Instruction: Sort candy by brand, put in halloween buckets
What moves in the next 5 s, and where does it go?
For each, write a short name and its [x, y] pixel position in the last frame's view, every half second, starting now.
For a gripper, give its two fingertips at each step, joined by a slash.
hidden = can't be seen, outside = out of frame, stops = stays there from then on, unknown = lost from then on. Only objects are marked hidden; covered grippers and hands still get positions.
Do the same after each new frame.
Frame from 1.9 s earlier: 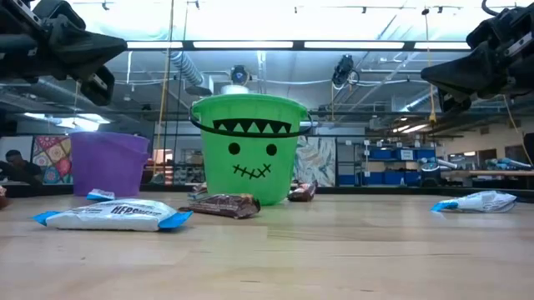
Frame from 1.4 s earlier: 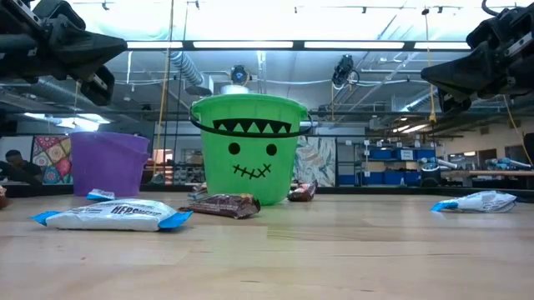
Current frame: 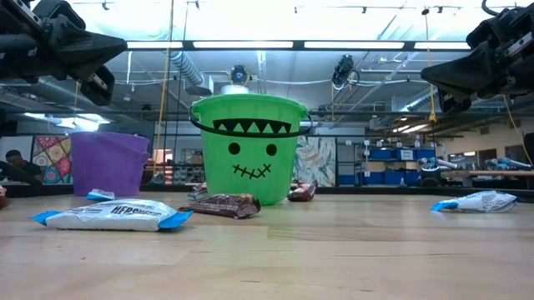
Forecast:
robot's left gripper: [124, 46]/[124, 45] [124, 46]/[124, 45] [124, 46]/[124, 45] [124, 46]/[124, 45] [124, 46]/[124, 45] [124, 46]/[124, 45] [125, 44]/[124, 44] [130, 35]/[130, 35] [126, 11]/[125, 11] [144, 18]/[144, 18] [162, 7]/[161, 5]
robot's right gripper: [421, 75]/[420, 77] [421, 75]/[420, 77] [421, 75]/[420, 77] [421, 66]/[419, 68] [433, 5]/[431, 7] outside outside [311, 50]/[311, 52] [315, 5]/[314, 7] [312, 18]/[312, 19] [372, 105]/[371, 106]

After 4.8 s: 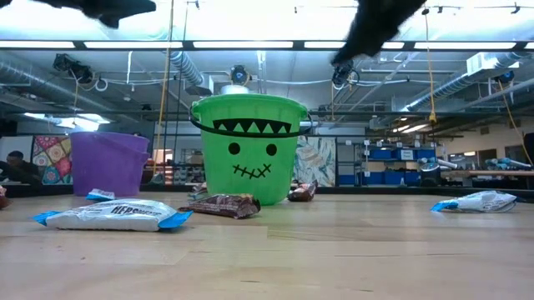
white and blue Hershey's candy bar: [476, 202] [476, 202] [476, 202] [480, 203] [490, 207] [489, 207] [489, 207] [489, 207] [491, 208] [483, 203] [465, 192]
robot's left gripper: [157, 7]/[156, 6] [167, 6]/[166, 3] [169, 7]/[168, 4] stops
robot's right gripper: [335, 70]/[335, 71] [390, 115]/[389, 116] [433, 157]/[431, 157] [491, 207]/[477, 205] [500, 203]/[483, 202] [484, 196]/[469, 197] [463, 197]/[449, 195] [472, 197]/[455, 196] [475, 218]/[461, 215] [486, 199]/[471, 201] [500, 219]/[485, 217]

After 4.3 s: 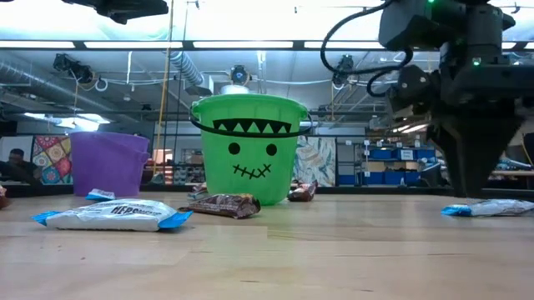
white and blue Hershey's candy bar: [491, 208] [472, 197] [454, 186] [436, 175] [341, 112] [261, 62] [241, 67] [239, 64] [234, 53] [233, 50] [233, 47]
robot's left gripper: [169, 10]/[167, 7] [169, 11]/[167, 7] [169, 11]/[167, 8] [169, 11]/[167, 8] [156, 31]/[156, 31] [149, 50]/[149, 49] [150, 48]/[150, 47] [150, 48]/[150, 46] [184, 16]/[181, 6] [209, 29]/[210, 18] [218, 27]/[219, 16]
robot's right gripper: [479, 197]/[465, 200] [503, 218]/[487, 217] [496, 219]/[489, 217] [423, 174]/[422, 174] [285, 73]/[286, 74] [255, 56]/[256, 57] [239, 69]/[240, 71] [238, 66]/[238, 68] [233, 56]/[234, 57] [231, 49]/[232, 50] [231, 48]/[232, 49]

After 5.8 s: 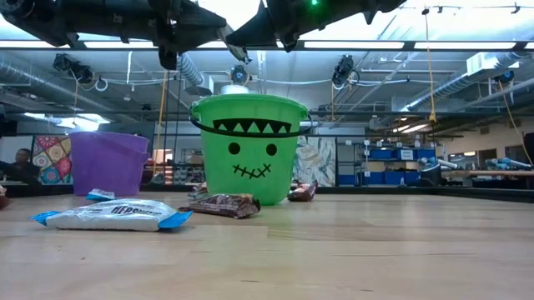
robot's left gripper: [224, 33]/[226, 23] [225, 27]/[225, 27] [224, 28]/[225, 24] [223, 32]/[228, 15] [228, 35]/[234, 20] [230, 27]/[230, 26] [226, 20]/[226, 18] outside outside [153, 46]/[155, 46] [131, 82]/[133, 82]
robot's right gripper: [229, 41]/[230, 42] [229, 42]/[231, 43] [229, 41]/[230, 42] [226, 34]/[227, 35] [226, 35]/[227, 37] [227, 37]/[229, 38] [242, 44]/[245, 45] [264, 70]/[267, 69] [267, 73]/[270, 72] [266, 72]/[269, 71] [265, 65]/[268, 64]

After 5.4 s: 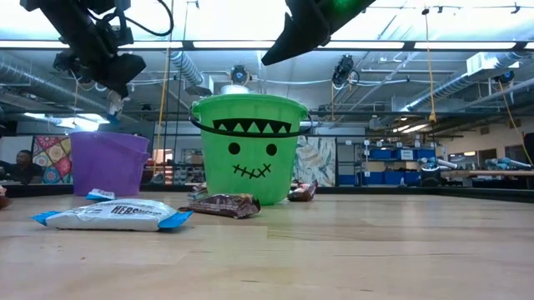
robot's left gripper: [125, 95]/[127, 95] [123, 93]/[132, 96] [179, 72]/[186, 69] [193, 105]/[200, 106] [193, 106]/[201, 105] [212, 71]/[219, 64] [226, 63]/[234, 55] [200, 114]/[210, 111] [203, 148]/[212, 144] [206, 159]/[213, 155] [198, 161]/[202, 160]
robot's right gripper: [264, 63]/[268, 62] [264, 63]/[268, 62] [267, 62]/[272, 61] [258, 43]/[263, 40] [272, 26]/[275, 27] outside/[315, 3] [312, 24]/[314, 32] [311, 36]/[314, 44] [311, 35]/[314, 43] [311, 32]/[313, 41] [307, 21]/[309, 30]

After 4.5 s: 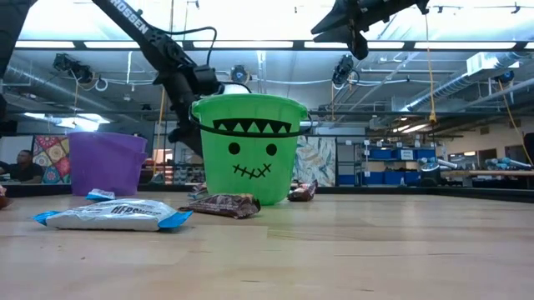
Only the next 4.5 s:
robot's left gripper: [206, 159]/[213, 155] [198, 161]/[202, 160] [203, 169]/[204, 171] [193, 182]/[192, 183] [202, 177]/[198, 181] [206, 186]/[203, 190] [215, 182]/[213, 187] [215, 195]/[212, 200] [213, 191]/[213, 191] [228, 150]/[228, 150]
robot's right gripper: [311, 32]/[313, 41] [307, 21]/[309, 30] [307, 19]/[308, 28] [307, 17]/[309, 26] [306, 13]/[307, 22] [306, 12]/[307, 22] [305, 9]/[306, 19] [304, 3]/[304, 14] outside/[303, 9] outside/[301, 1]

